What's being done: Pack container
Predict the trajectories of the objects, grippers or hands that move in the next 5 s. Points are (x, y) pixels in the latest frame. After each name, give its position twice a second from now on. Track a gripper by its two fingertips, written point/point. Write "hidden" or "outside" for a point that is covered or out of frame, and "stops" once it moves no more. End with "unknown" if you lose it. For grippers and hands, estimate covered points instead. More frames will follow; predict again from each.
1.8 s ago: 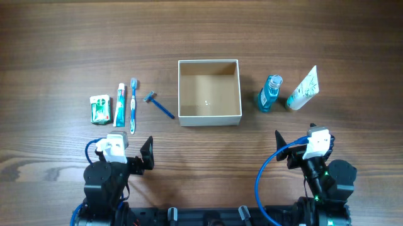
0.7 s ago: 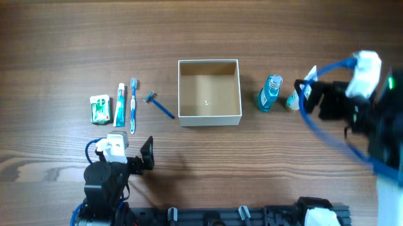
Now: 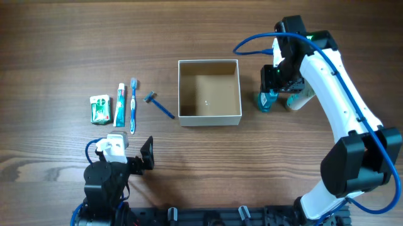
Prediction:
blue mouthwash bottle: (269, 94) (269, 94) (244, 88) (226, 83) (231, 80) stops
white lotion tube: (303, 90) (303, 90) (303, 90) (303, 90) (303, 90) (304, 91) (282, 93) (236, 91) (230, 94) stops
robot's left gripper: (120, 136)/(151, 138) (120, 136)/(151, 138) (120, 136)/(151, 138) (120, 136)/(151, 138) (120, 136)/(151, 138) (120, 136)/(151, 138) (120, 136)/(151, 138) (120, 136)/(151, 138) (120, 136)/(151, 138) (122, 134)/(153, 136) (111, 114)/(146, 112)
robot's right gripper: (263, 92)/(281, 92) (264, 93)/(278, 93) (268, 92)/(280, 91) (221, 89)/(231, 85) (223, 88)/(247, 80) (305, 73)/(331, 80) (306, 82)/(307, 82) (240, 84)/(242, 83) (229, 90)/(248, 85) (309, 66)/(347, 75) (297, 67)/(332, 76)

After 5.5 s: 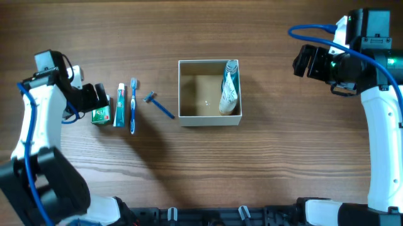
green soap packet: (100, 109) (98, 110) (133, 90) (171, 81) (190, 87) (201, 91) stops
small toothpaste tube: (120, 105) (120, 105) (120, 105) (120, 105) (120, 105) (120, 105) (121, 108) (156, 97) (204, 86) (212, 96) (214, 97)
robot's left gripper: (75, 110)/(106, 102) (80, 109)/(106, 106) (95, 113)/(107, 111) (189, 70)/(203, 72) (190, 86)/(207, 88) (98, 88)/(125, 85) (115, 97)/(124, 96) (156, 75)/(159, 75) (187, 79)/(211, 81) (113, 103)/(139, 98) (131, 104)/(135, 103)

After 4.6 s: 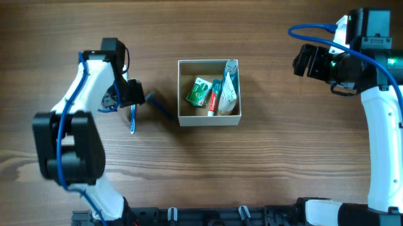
blue and white toothbrush: (133, 105) (133, 109) (165, 80) (182, 87) (200, 94) stops
blue disposable razor: (159, 105) (159, 105) (159, 105) (159, 105) (159, 105) (158, 95) (190, 81) hidden (190, 85) stops
robot's left gripper: (117, 109)/(140, 104) (132, 105)/(133, 105) (179, 64)/(180, 64) (182, 84)/(195, 84) (146, 107)/(160, 99) (154, 107)/(156, 106) (191, 64)/(193, 64) (156, 73)/(192, 73) (87, 82)/(132, 77) (120, 129)/(152, 132) (122, 132)/(153, 135)

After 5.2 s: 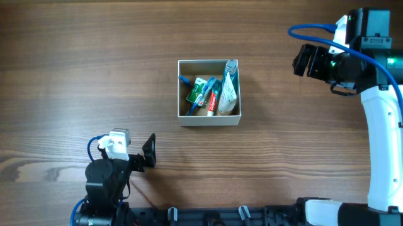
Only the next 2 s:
robot's right gripper: (296, 65)/(331, 75) (297, 101)/(336, 98) (279, 137)/(311, 134) stops

